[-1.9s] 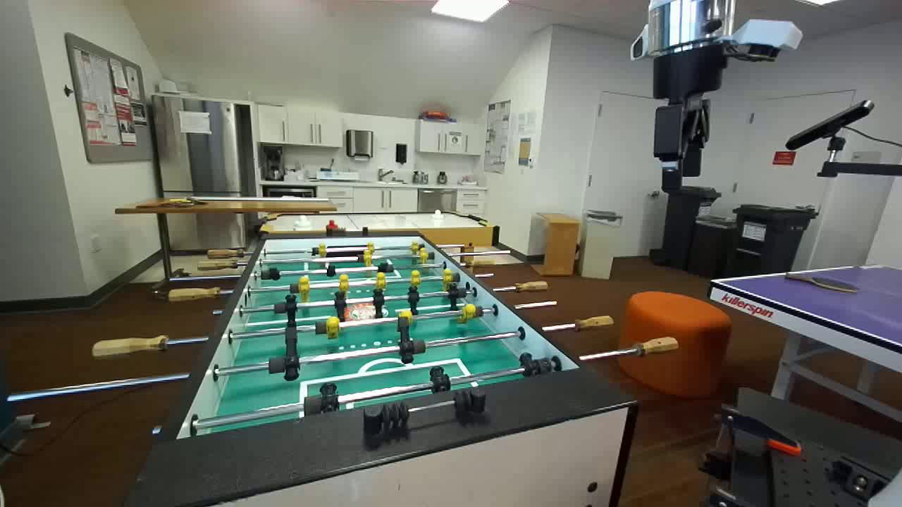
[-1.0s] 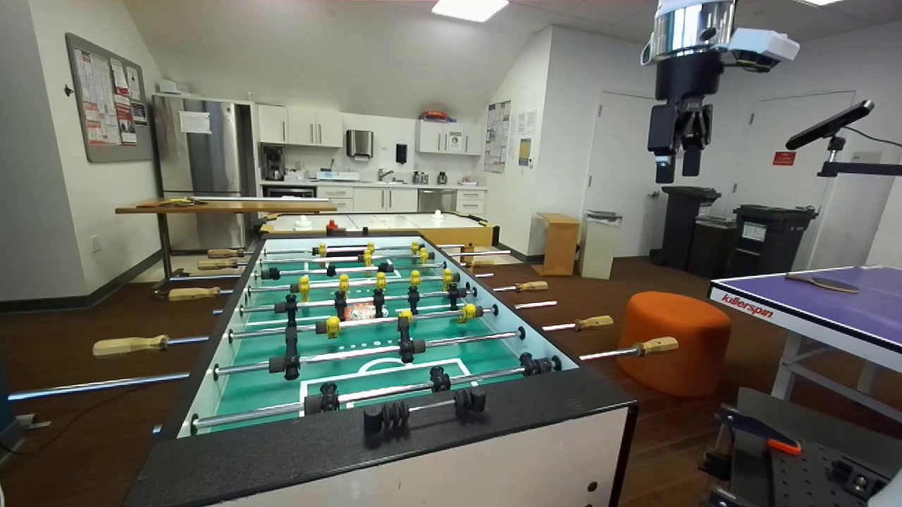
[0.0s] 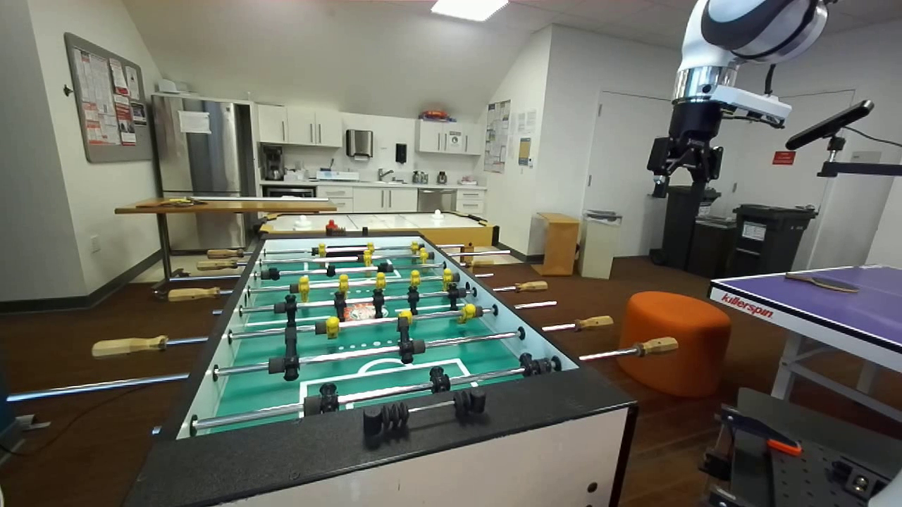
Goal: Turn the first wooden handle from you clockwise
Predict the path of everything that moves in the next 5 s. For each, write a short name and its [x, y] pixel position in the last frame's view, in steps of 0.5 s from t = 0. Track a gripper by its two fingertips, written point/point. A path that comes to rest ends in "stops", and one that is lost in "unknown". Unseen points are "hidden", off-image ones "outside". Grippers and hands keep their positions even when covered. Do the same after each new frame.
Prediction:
gripper: [690, 202]/[659, 198] [698, 226]/[664, 215] [704, 266]/[670, 247] [699, 283]/[664, 264] [696, 289]/[664, 266] [706, 308]/[678, 282] [703, 310]/[677, 284] [706, 324]/[685, 296] [710, 344]/[696, 315] [708, 345]/[695, 316] [702, 353]/[697, 324]

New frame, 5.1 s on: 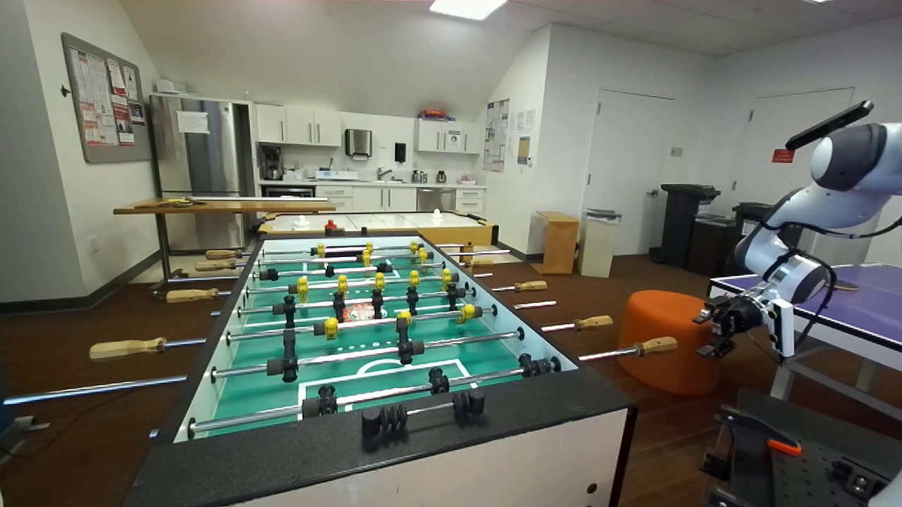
gripper: [700, 354]/[696, 325] [683, 355]/[683, 326] [679, 357]/[681, 327] [669, 357]/[672, 328] [661, 356]/[667, 327] [654, 357]/[660, 329] [651, 352]/[653, 339] stops

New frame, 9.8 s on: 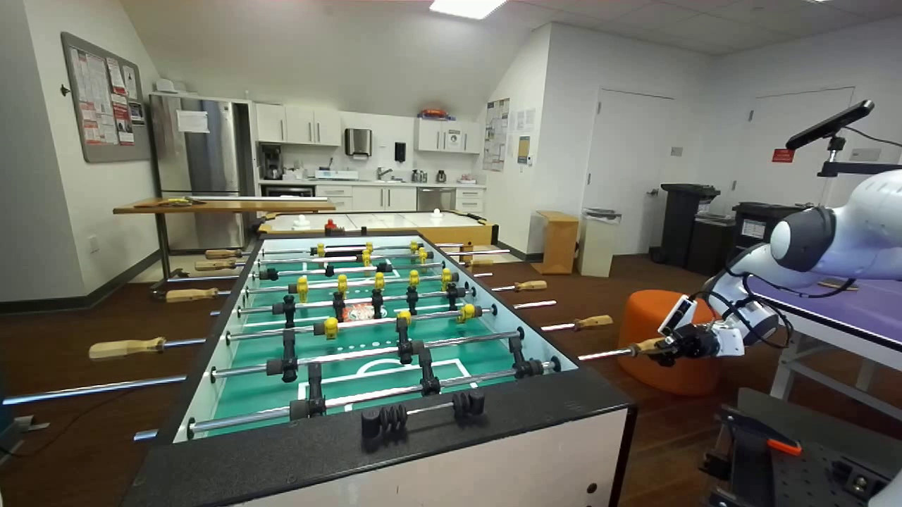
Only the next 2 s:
gripper: [658, 348]/[650, 358] [657, 345]/[652, 358] [657, 342]/[653, 357] [667, 325]/[656, 357] [682, 305]/[670, 338]

